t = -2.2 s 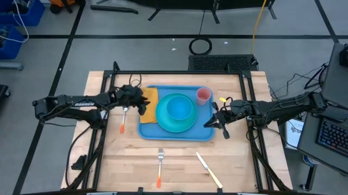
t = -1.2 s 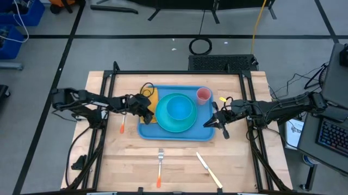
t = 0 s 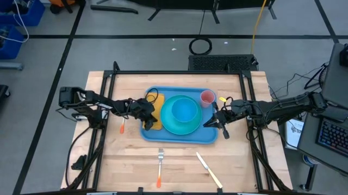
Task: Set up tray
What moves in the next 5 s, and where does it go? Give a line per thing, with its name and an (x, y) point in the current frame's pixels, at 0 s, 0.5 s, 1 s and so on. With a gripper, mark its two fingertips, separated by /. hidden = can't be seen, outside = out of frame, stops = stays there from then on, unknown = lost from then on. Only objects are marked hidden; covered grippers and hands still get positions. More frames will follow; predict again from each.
robot's left gripper: (156, 122)/(156, 122) (158, 119)/(158, 119) (155, 119)/(155, 119) (158, 119)/(158, 119) (159, 119)/(159, 119) (157, 118)/(158, 119) (153, 109)/(153, 109) (155, 102)/(155, 103) (150, 108)/(150, 108) (149, 109)/(150, 109) (151, 123)/(151, 123)
robot's right gripper: (203, 126)/(203, 125) (203, 124)/(203, 123) (203, 123)/(202, 123) (203, 123)/(202, 123) (203, 123)/(202, 123) (203, 123)/(202, 123) (202, 123)/(202, 123) (201, 117)/(201, 116) (201, 116)/(201, 116) (201, 111)/(201, 110) (202, 103)/(202, 103)

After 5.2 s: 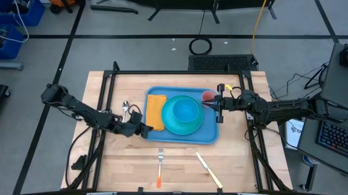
orange-handled fork: (160, 168) (160, 168) (160, 168) (160, 168) (160, 168) (160, 168) (160, 168) (160, 168) (158, 167) (158, 167) (155, 157)
robot's left gripper: (153, 128)/(153, 128) (159, 142)/(160, 142) (156, 157)/(157, 158) (155, 163)/(163, 165) (156, 165)/(163, 167) (158, 163)/(163, 165) (155, 166)/(161, 168) (155, 165)/(159, 167) (157, 164)/(158, 164) (159, 163)/(159, 163) (161, 162)/(161, 162)

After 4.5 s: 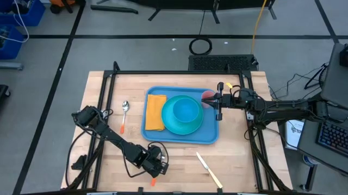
orange-handled fork: (158, 167) (155, 157) (153, 148) (151, 138) (153, 129) (154, 119) (151, 113) stops
robot's left gripper: (159, 163)/(159, 163) (161, 162)/(161, 162) (159, 155)/(159, 155) (153, 134)/(153, 134) (152, 118)/(152, 118) (156, 117)/(156, 117) (152, 111)/(152, 111) (150, 107)/(150, 107) (150, 107)/(150, 107) (151, 110)/(151, 110) (151, 111)/(151, 111)

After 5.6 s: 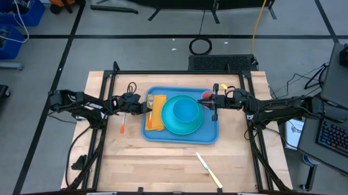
robot's left gripper: (150, 112)/(151, 112) (150, 113)/(151, 112) (149, 114)/(151, 113) (148, 115)/(151, 114) (148, 116)/(151, 114) (149, 116)/(151, 114) (151, 118)/(153, 117) (155, 113)/(155, 114) (146, 110)/(147, 111) (127, 112)/(133, 113) (119, 114)/(126, 114)

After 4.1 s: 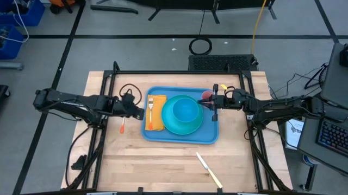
orange-handled spoon: (124, 117) (124, 117) (124, 117) (124, 117) (124, 117) (124, 117) (124, 117) (124, 117) (130, 114) (139, 111) (147, 110)
robot's left gripper: (141, 110)/(142, 110) (124, 114)/(131, 114) (120, 113)/(126, 114) (120, 115)/(126, 116) (120, 114)/(126, 114) (120, 116)/(125, 116) (123, 115)/(124, 115) (124, 115)/(124, 115) (129, 113)/(129, 113) (142, 107)/(142, 107) (153, 106)/(153, 106)

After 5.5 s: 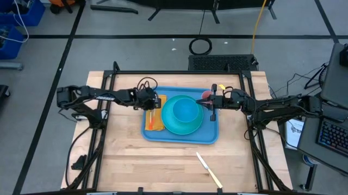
robot's left gripper: (155, 106)/(155, 106) (155, 107)/(155, 107) (155, 109)/(156, 109) (155, 109)/(157, 109) (155, 108)/(159, 109) (153, 105)/(157, 105) (155, 111)/(159, 114) (154, 115)/(157, 120) (156, 118)/(158, 123) (158, 122)/(160, 128) (158, 126)/(159, 132)
robot's right gripper: (196, 101)/(196, 100) (196, 101)/(196, 100) (196, 101)/(196, 100) (196, 101)/(196, 100) (196, 101)/(196, 101) (196, 99)/(196, 99) (196, 97)/(197, 97) (195, 111)/(195, 110) (200, 128)/(201, 124) (211, 158)/(212, 154) (208, 172)/(210, 170)

